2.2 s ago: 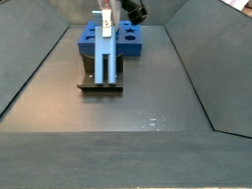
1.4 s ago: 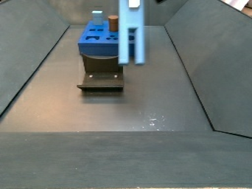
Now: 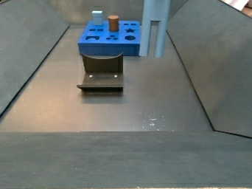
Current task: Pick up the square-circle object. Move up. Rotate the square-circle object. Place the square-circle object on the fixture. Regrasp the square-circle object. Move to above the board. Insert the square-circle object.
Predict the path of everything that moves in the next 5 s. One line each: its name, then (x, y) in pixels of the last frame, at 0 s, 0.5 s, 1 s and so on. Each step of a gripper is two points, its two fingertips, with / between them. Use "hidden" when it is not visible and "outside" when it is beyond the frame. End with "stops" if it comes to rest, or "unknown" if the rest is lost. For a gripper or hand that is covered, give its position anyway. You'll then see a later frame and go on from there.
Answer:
light blue two-pronged square-circle peg: (155, 19) (157, 21) (158, 20) (159, 20) (161, 21) (162, 22) (161, 31) (158, 46) (156, 53) stops
gripper: (160, 1)/outside outside outside outside outside outside (170, 14)/(154, 14) (165, 38)/(151, 38) (164, 42)/(150, 42) (164, 42)/(150, 42) (173, 36)/(142, 36)

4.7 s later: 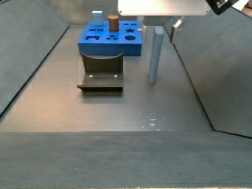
gripper: (170, 42)/(145, 42) (176, 27)/(143, 26) (178, 17)/(146, 19) (174, 16)/(149, 21) (169, 15)/(154, 23) (164, 14)/(160, 24) (159, 13)/(166, 24) (154, 14)/(172, 24) (149, 14)/(176, 23) (147, 16)/(179, 22) (145, 17)/(179, 20)

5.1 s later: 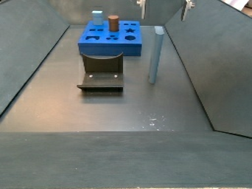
light blue two-pronged square-circle peg: (156, 54) (156, 54) (156, 54) (160, 42) (165, 24) (169, 9) (165, 1) (154, 1) hidden hidden hidden
gripper: (145, 18)/(179, 20) (145, 25)/(178, 25) (143, 45)/(173, 44) (153, 37)/(167, 37) (159, 11)/(174, 12) outside outside outside outside outside outside

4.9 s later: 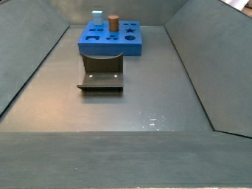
light blue two-pronged square-circle peg: hidden hidden (140, 1) (138, 1) (135, 1) (132, 3) (130, 4) stops

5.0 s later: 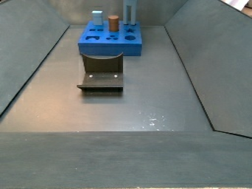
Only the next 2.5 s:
light blue two-pronged square-circle peg: (130, 6) (130, 6) (131, 6) (131, 6) (132, 11) (131, 17)
gripper: outside outside outside outside (132, 2)/(132, 5) (131, 8)/(131, 11)

